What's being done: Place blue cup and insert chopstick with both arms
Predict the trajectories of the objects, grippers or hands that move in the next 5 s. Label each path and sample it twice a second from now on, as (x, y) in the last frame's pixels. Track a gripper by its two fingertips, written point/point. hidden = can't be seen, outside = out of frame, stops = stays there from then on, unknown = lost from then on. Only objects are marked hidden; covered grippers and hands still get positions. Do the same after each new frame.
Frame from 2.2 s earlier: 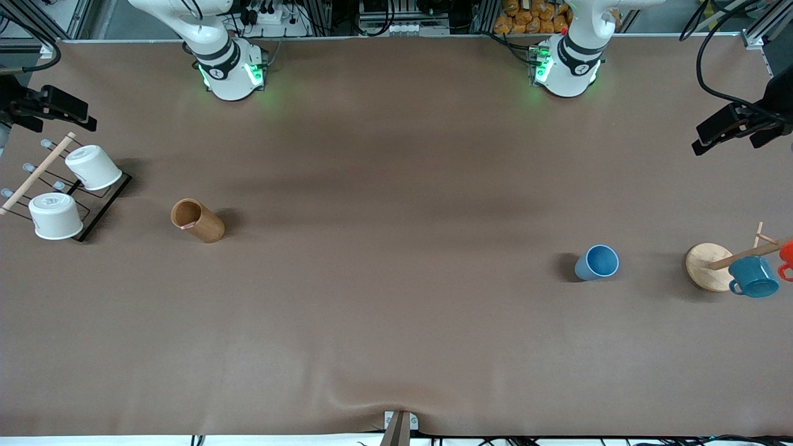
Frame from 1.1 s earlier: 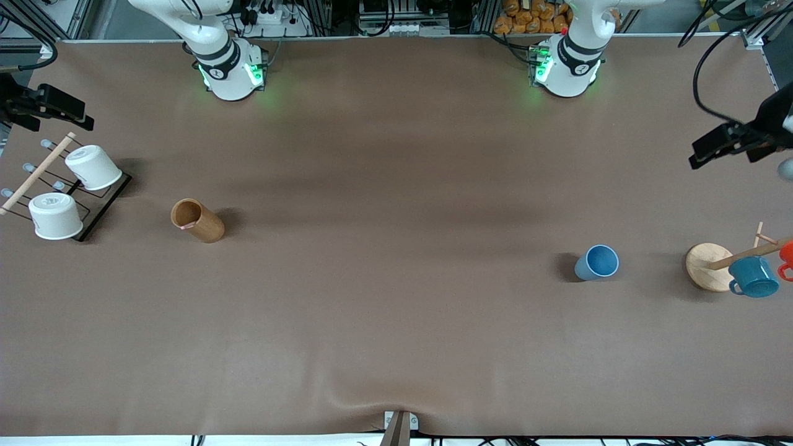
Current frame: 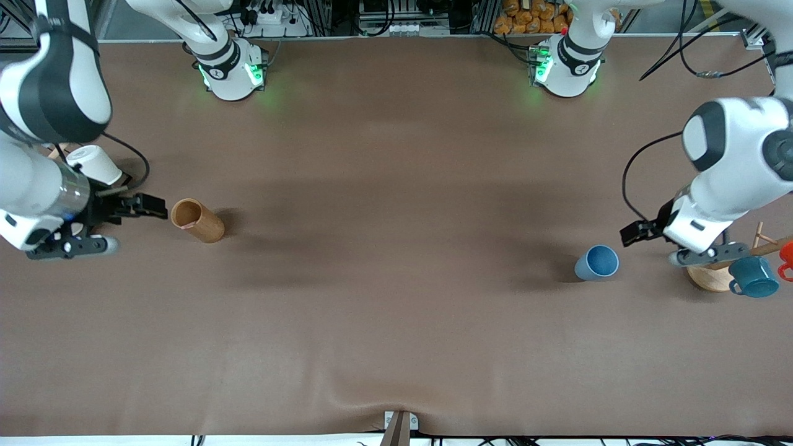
blue cup: (597, 263) (597, 263) (597, 263) (570, 261) (518, 251) (449, 230) (422, 217) (411, 212) stops
pink chopstick: (196, 225) (196, 225) (196, 225) (196, 225) (197, 224) (199, 218) (196, 212) (198, 212) (202, 217) (207, 222) (266, 218)
robot's left gripper: (626, 243)/(664, 238) (607, 257)/(642, 253) (604, 263)/(626, 260) (603, 264)/(604, 264) (526, 253)/(528, 253) (449, 225)/(451, 225) (422, 211)/(423, 211) (403, 209)/(428, 205) (442, 216)/(482, 204) (572, 236)/(616, 221) (650, 206)/(698, 194)
robot's right gripper: (120, 219)/(163, 214) (133, 243)/(174, 235) (160, 238)/(196, 231) (163, 231)/(199, 223) (176, 228)/(194, 224) (181, 224)/(184, 223) (175, 218)/(179, 217) (148, 206)/(152, 205) (131, 198)/(135, 196) (173, 212)/(178, 210) (272, 201)/(276, 198)

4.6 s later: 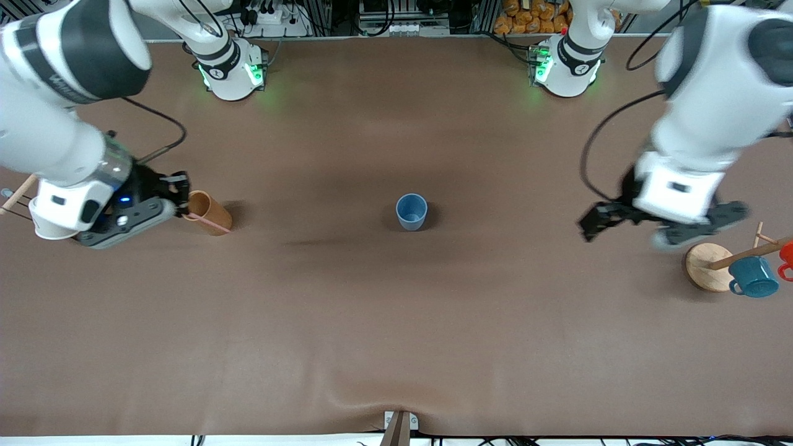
pink chopstick: (208, 223) (276, 217) (344, 210) (398, 203) (409, 193) (411, 192) (411, 203) (418, 206) (430, 204) stops
robot's left gripper: (589, 237)/(632, 221) (662, 199)/(711, 189) (683, 181)/(735, 173) (688, 178)/(740, 171) (683, 179)/(734, 172) (680, 181)/(731, 174) (679, 180)/(731, 173) (677, 179)/(728, 172) stops
robot's right gripper: (183, 213)/(188, 211) (291, 196)/(295, 192) (355, 205)/(358, 201) (396, 182)/(398, 178) (406, 172)/(408, 169) (412, 171)/(414, 167) (415, 186)/(417, 183) (409, 199)/(419, 181) (382, 196)/(404, 166) (261, 220)/(300, 193) (116, 192)/(164, 177)

